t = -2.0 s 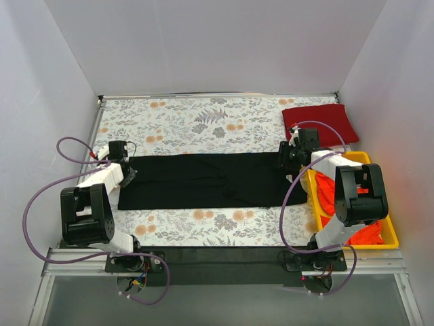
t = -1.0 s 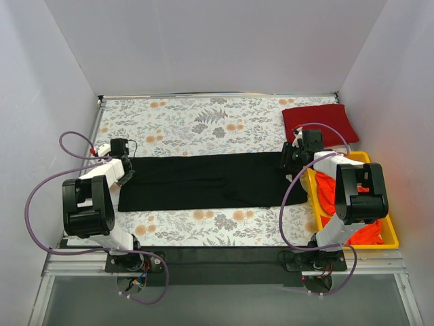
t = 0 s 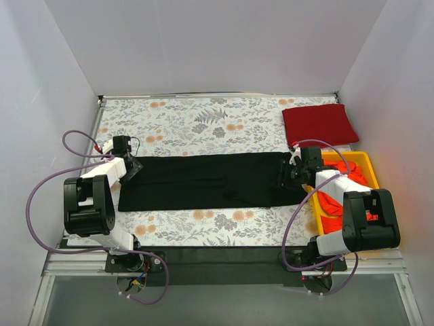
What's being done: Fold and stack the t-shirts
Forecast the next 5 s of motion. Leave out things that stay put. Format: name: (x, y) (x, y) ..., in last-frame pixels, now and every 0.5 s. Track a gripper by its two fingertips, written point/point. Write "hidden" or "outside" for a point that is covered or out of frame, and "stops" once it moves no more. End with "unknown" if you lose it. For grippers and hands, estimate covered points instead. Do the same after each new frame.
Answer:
robot's left gripper: (126, 180)/(135, 171) (142, 170)/(159, 160) (208, 179)/(224, 183) (227, 189)/(236, 195) (228, 190)/(235, 195) (230, 194)/(232, 195) (230, 194)/(232, 195) (229, 193)/(231, 194) (225, 177)/(227, 178) (223, 174)/(226, 174) (216, 169)/(230, 170)
robot's right gripper: (271, 185)/(279, 187) (272, 184)/(280, 185) (267, 197)/(275, 198) (266, 201)/(272, 203) (265, 201)/(272, 202) (265, 198)/(271, 200) (264, 197)/(269, 198) (266, 194)/(266, 194) (266, 172)/(267, 172) (265, 168)/(266, 168) (261, 159)/(266, 158)

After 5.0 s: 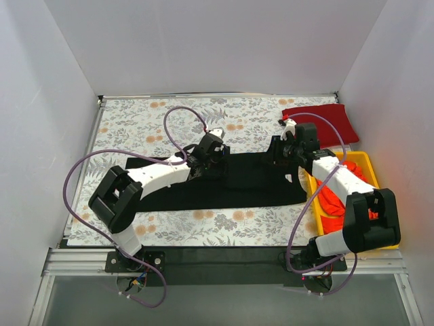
black t-shirt: (212, 181) (212, 181) (210, 181) (208, 177) (205, 174) (205, 173) (206, 173) (200, 170) (190, 165) stops
robot's left gripper: (217, 169)/(230, 170) (222, 180)/(229, 180) (192, 163)/(211, 160) (170, 167)/(186, 161) (173, 181)/(188, 170) (174, 182)/(194, 178) (211, 152)/(230, 157) (231, 143)/(248, 150) (205, 129)/(221, 125) (182, 119)/(202, 112) (139, 169)/(158, 158)
robot's right gripper: (260, 160)/(265, 159) (261, 186)/(265, 186) (264, 179)/(275, 179) (260, 175)/(271, 174) (255, 129)/(265, 126) (240, 152)/(250, 150) (259, 175)/(274, 175) (266, 189)/(282, 190) (261, 192)/(277, 191) (220, 196)/(229, 189) (182, 207)/(186, 201)

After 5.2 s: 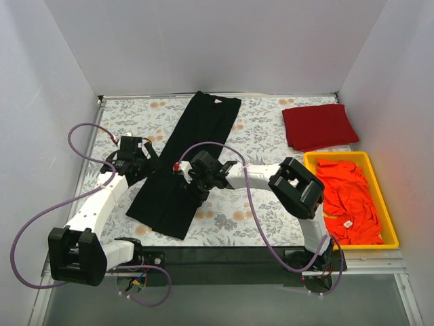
black t-shirt: (186, 166) (211, 168) (211, 168) (211, 168) (211, 168) (211, 168) (211, 160) (211, 151) (212, 143) stops
robot's left gripper: (141, 178)/(160, 166) (162, 201)/(180, 190) (168, 221)/(185, 213) (172, 235)/(183, 231) (180, 234)/(183, 233) (179, 235)/(182, 234) (183, 237)/(186, 236) (184, 185)/(187, 183) (184, 157)/(187, 156) (185, 154)/(188, 153) (179, 155)/(190, 150)
robot's right gripper: (189, 208)/(192, 202) (229, 206)/(234, 200) (238, 206)/(248, 200) (240, 225)/(250, 222) (237, 234)/(244, 231) (243, 234)/(244, 234) (247, 229)/(247, 229) (238, 178)/(239, 177) (240, 156)/(240, 156) (239, 152)/(239, 152) (235, 152)/(240, 152)

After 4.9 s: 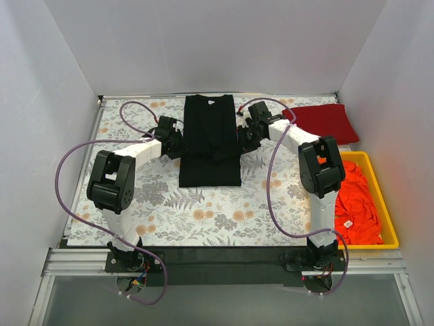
black t-shirt: (211, 141) (211, 141) (211, 141) (211, 141) (211, 141) (209, 139) (213, 146) (216, 152) (220, 157) (223, 161) (224, 161)
robot's left gripper: (182, 155)/(188, 152) (187, 155)/(200, 149) (192, 176)/(202, 171) (189, 174)/(202, 168) (194, 152)/(198, 150) (189, 151)/(199, 145) (186, 168)/(189, 165) (185, 178)/(187, 176) (185, 204)/(188, 201) (193, 172)/(198, 168) (198, 170)/(200, 168)
robot's right gripper: (237, 154)/(240, 153) (222, 149)/(227, 146) (218, 149)/(221, 147) (227, 137)/(231, 135) (223, 143)/(226, 143) (233, 142)/(236, 143) (207, 167)/(208, 167) (216, 184)/(217, 184) (232, 205)/(234, 206) (240, 158)/(242, 158) (245, 164)/(247, 165)

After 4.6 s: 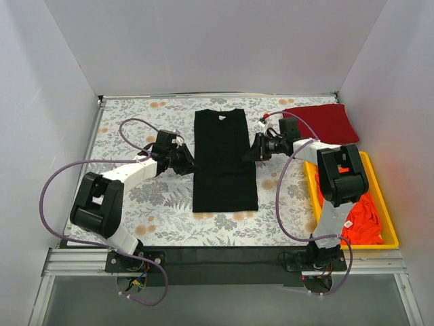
black t-shirt: (224, 162) (224, 161) (224, 161) (224, 161) (224, 161) (224, 161) (224, 162) (226, 168) (228, 174) stops
robot's left gripper: (197, 170)/(202, 168) (198, 169)/(200, 167) (190, 165)/(204, 157) (184, 205)/(200, 199) (186, 210)/(198, 207) (193, 209)/(197, 208) (194, 209)/(197, 209) (194, 209)/(197, 209) (194, 211)/(197, 210) (194, 229)/(197, 228) (194, 199)/(197, 198)
robot's right gripper: (241, 159)/(244, 160) (246, 163)/(248, 164) (249, 157)/(258, 157) (249, 201)/(265, 198) (246, 206)/(260, 204) (247, 209)/(258, 208) (249, 205)/(259, 204) (248, 207)/(256, 206) (253, 212)/(254, 212) (261, 225)/(262, 224) (256, 188)/(257, 187)

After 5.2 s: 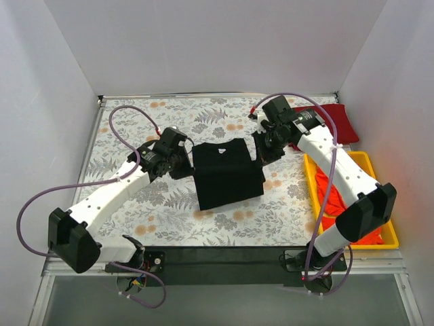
black t-shirt: (227, 174) (226, 171) (226, 169) (226, 168) (226, 167) (225, 163) stops
robot's left gripper: (192, 173)/(194, 172) (189, 155)/(191, 153) (191, 153)/(194, 152) (182, 144)/(201, 139) (197, 150)/(206, 149) (200, 145)/(209, 144) (197, 136)/(211, 132) (201, 174)/(206, 172) (197, 174)/(206, 168) (198, 177)/(205, 173) (199, 177)/(204, 173)
robot's right gripper: (257, 166)/(257, 166) (247, 145)/(248, 145) (246, 147)/(247, 147) (244, 140)/(251, 140) (228, 149)/(232, 148) (237, 140)/(240, 142) (240, 130)/(243, 131) (237, 157)/(240, 159) (241, 152)/(244, 154) (221, 179)/(224, 180) (236, 184)/(238, 185)

